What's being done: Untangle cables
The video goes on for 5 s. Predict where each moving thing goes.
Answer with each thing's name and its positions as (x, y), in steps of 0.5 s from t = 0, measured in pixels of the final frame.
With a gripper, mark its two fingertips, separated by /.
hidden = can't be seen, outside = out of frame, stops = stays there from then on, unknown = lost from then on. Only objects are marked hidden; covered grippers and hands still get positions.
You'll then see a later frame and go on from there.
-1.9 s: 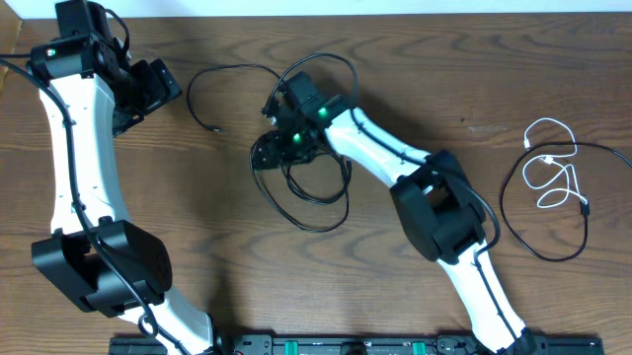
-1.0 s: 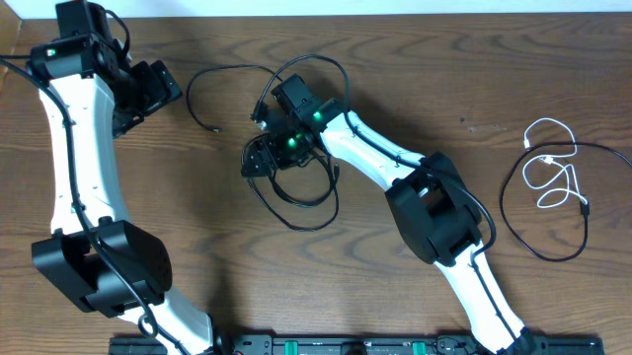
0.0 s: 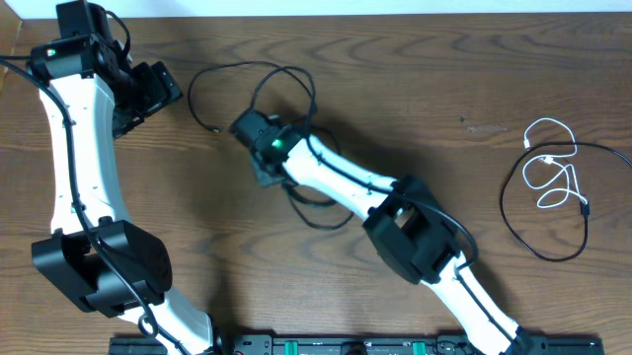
long black cable: (286, 159) (320, 120) (373, 84) (453, 78) (521, 85) (557, 99) (546, 123) (553, 138) (557, 140) (560, 141) (562, 141)
robot's left gripper: (135, 121)/(175, 96) (135, 121)/(176, 96) (135, 121)/(175, 96) (135, 120)/(175, 95) (135, 121)/(175, 95) (135, 121)/(175, 96) (135, 121)/(175, 96) (135, 121)/(176, 96) (163, 94)/(208, 78) (162, 80)/(219, 66) (163, 80)/(220, 66)
robot's right gripper: (279, 168)/(279, 168) (332, 100)/(332, 100) (418, 40)/(418, 40) (541, 17)/(541, 17) outside (578, 54)/(578, 54) (577, 98)/(593, 102) (557, 95)/(616, 110) (495, 54)/(553, 55) (457, 61)/(507, 57) (452, 68)/(503, 64)

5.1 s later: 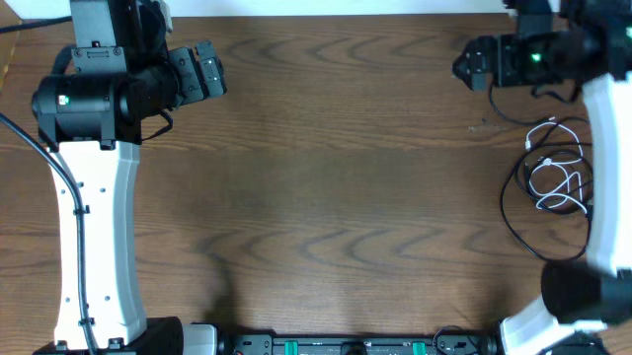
robot's left gripper: (163, 80)/(220, 66) (163, 80)/(220, 66) (163, 80)/(220, 66) (163, 80)/(220, 67) (163, 80)/(220, 67) (163, 80)/(220, 66) (163, 80)/(220, 67) (163, 80)/(220, 67) (161, 81)/(219, 68) (158, 83)/(215, 72) (166, 134)/(226, 137)
robot's right gripper: (457, 69)/(510, 65) (472, 82)/(531, 78) (481, 74)/(545, 61) (474, 137)/(537, 118) (460, 193)/(518, 177) (453, 206)/(507, 191) stops

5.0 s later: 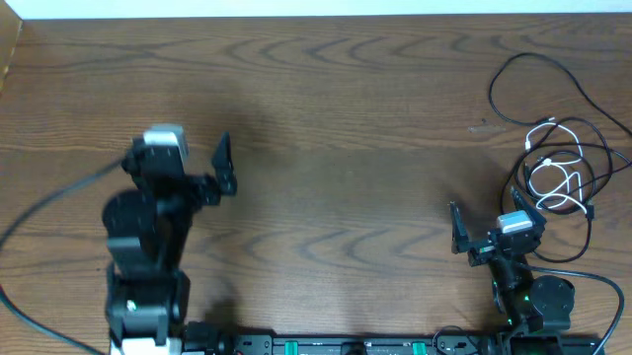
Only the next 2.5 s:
robot's left gripper: (166, 134)/(226, 137) (183, 186)/(238, 191) (185, 198)/(238, 202) stops

